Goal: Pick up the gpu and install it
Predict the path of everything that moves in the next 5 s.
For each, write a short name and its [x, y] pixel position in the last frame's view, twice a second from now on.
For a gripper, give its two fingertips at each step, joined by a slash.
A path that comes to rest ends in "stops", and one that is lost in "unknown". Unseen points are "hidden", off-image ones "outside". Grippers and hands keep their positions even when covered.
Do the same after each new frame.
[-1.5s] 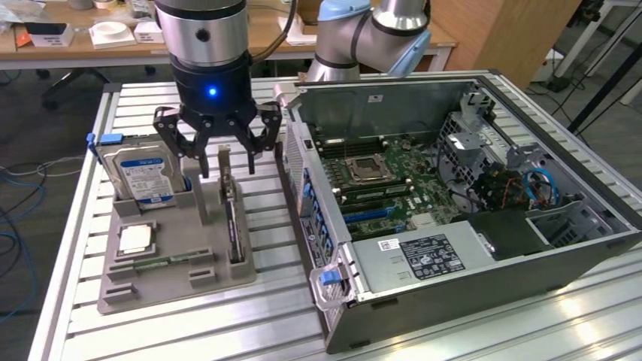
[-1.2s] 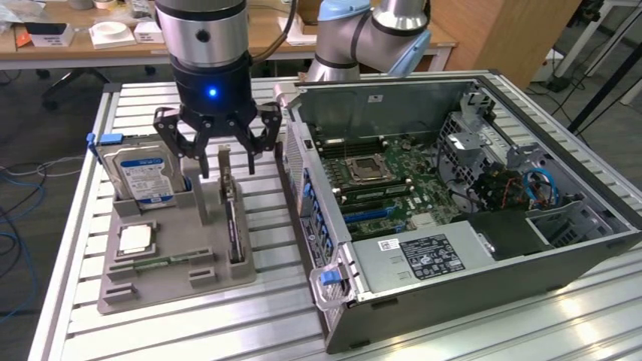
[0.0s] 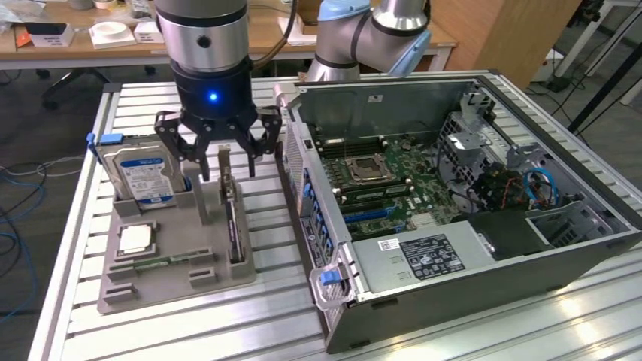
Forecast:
black two-finger gripper: [207, 180]/[252, 175] [207, 181]/[252, 177] [207, 182]/[253, 178] [207, 182]/[253, 178] [207, 184]/[253, 179] [207, 185]/[253, 181] [208, 187]/[253, 183] [208, 188]/[253, 184] stops

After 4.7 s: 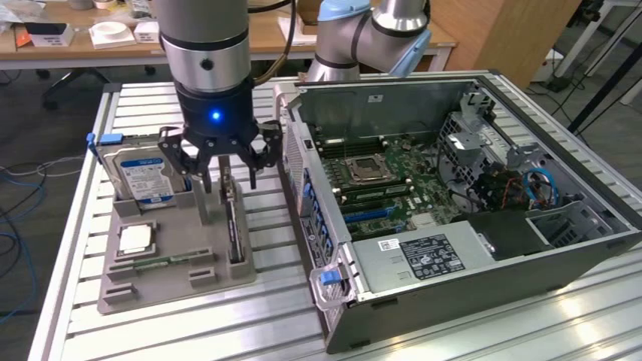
black two-finger gripper: [209, 192]/[254, 188] [209, 193]/[254, 189] [209, 195]/[254, 191] [209, 196]/[254, 192] [209, 199]/[254, 195] [209, 200]/[255, 196] [210, 202]/[255, 198] [210, 204]/[255, 200] [210, 206]/[255, 202] stops

